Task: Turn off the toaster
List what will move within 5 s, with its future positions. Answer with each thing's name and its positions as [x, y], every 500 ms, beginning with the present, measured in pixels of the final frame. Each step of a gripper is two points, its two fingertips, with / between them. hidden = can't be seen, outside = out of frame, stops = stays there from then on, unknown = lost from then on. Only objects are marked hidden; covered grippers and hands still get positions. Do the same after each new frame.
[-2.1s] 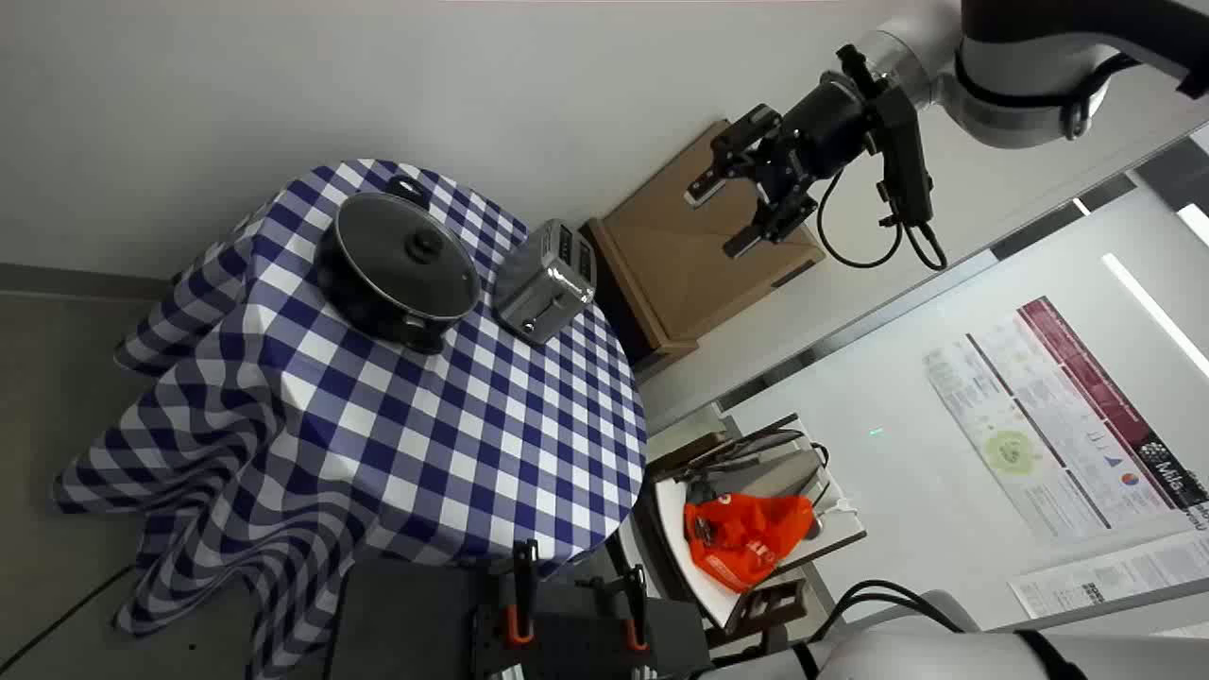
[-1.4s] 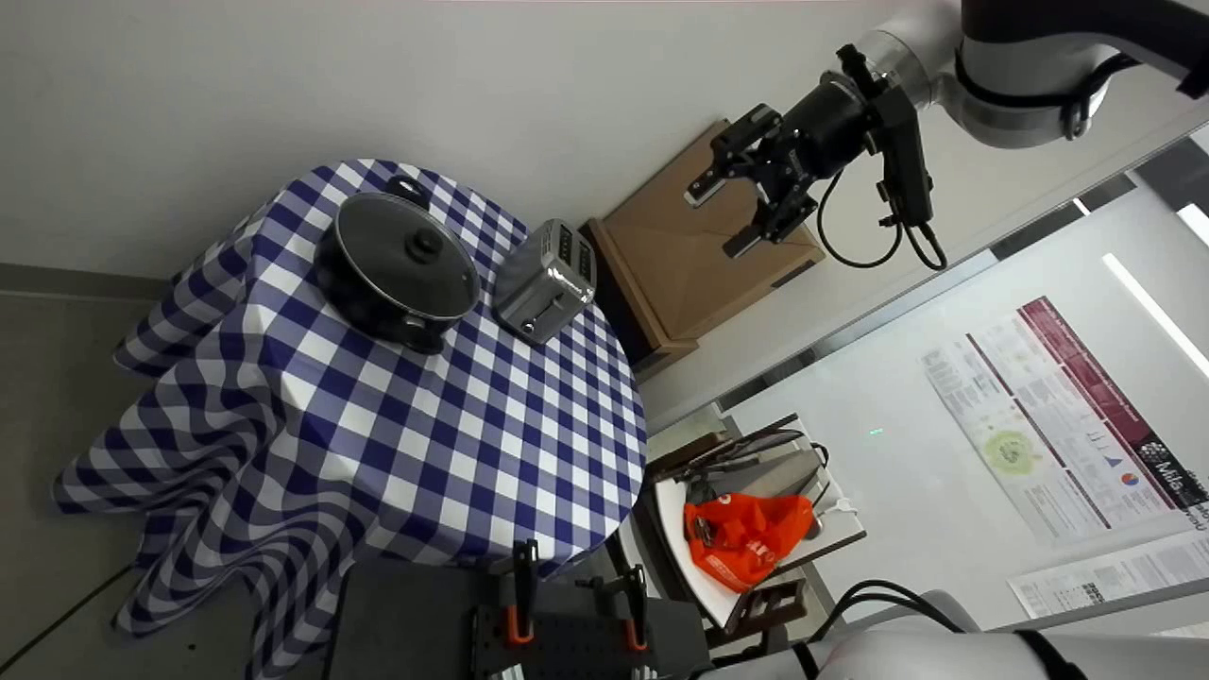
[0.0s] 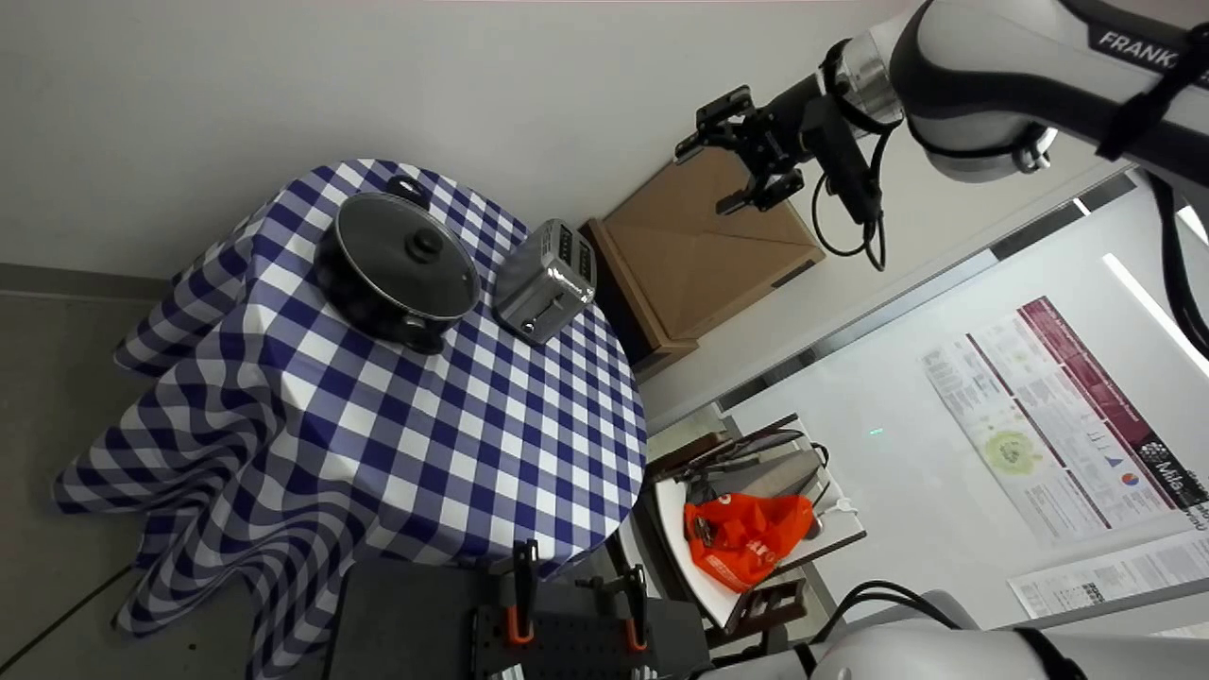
gripper: [718, 208]/[678, 161] [712, 241]/[675, 201] [697, 273]/[660, 238] [662, 261]/[627, 227] [635, 269]/[600, 238] [615, 273]/[590, 253] [593, 275]/[590, 272] [581, 283]/[581, 283] [571, 290]/[570, 290] [563, 302]/[563, 302] [559, 306]/[558, 305]

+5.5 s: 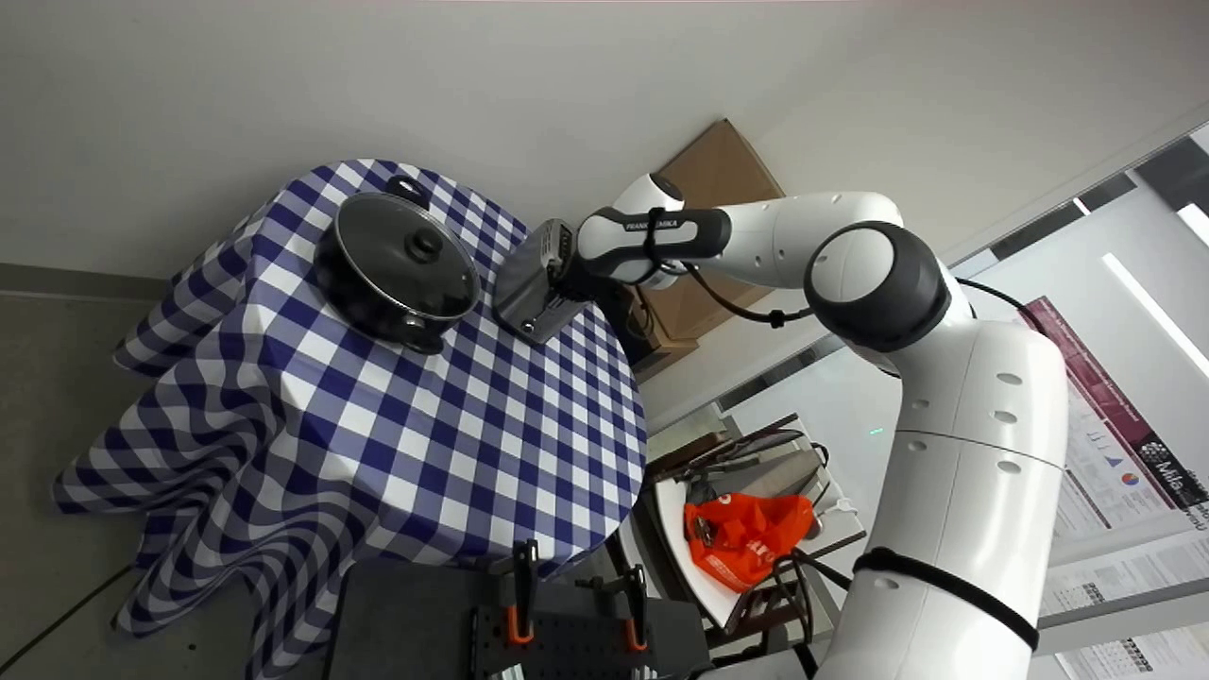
gripper: [552, 304]/[552, 304] [546, 310]/[546, 309] [541, 315]/[540, 315] [539, 317]/[539, 317] [538, 318]/[538, 318] [539, 317]/[538, 317] [530, 317]/[529, 316] [521, 317]/[521, 317] [542, 295]/[541, 294] [585, 283]/[585, 283] [630, 281]/[630, 280]

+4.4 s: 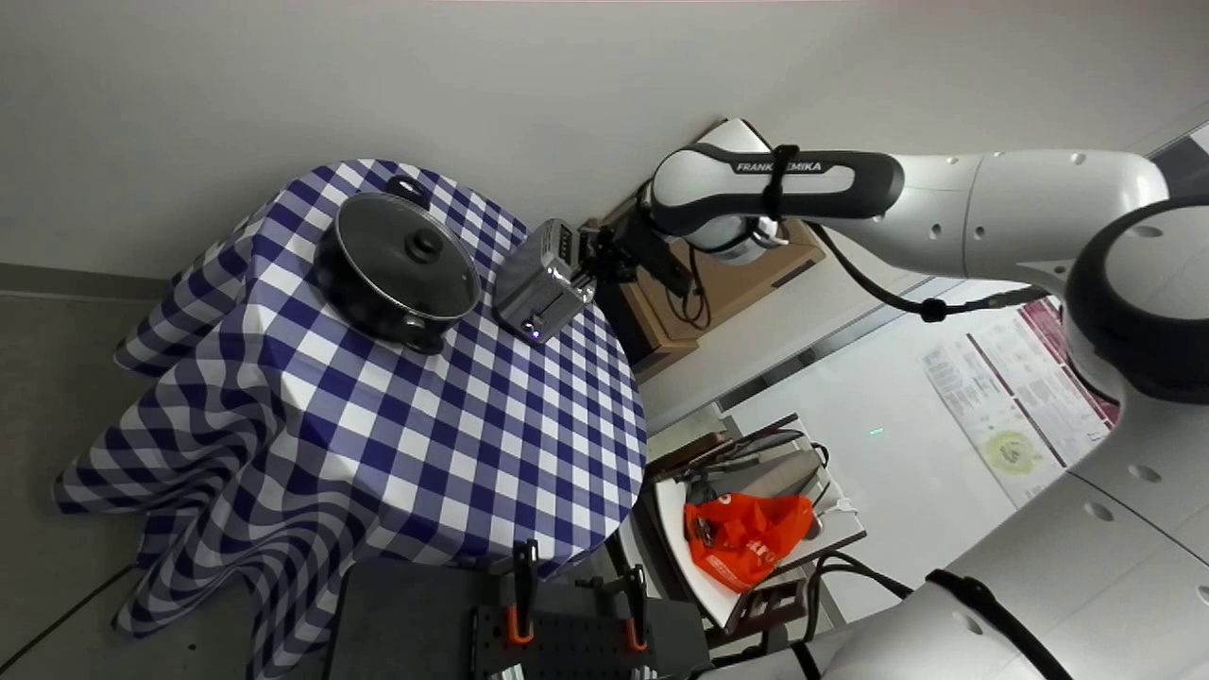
gripper: [575, 284]/[574, 283] [624, 282]/[623, 281] [645, 273]/[645, 272] [664, 272]/[643, 254] stops

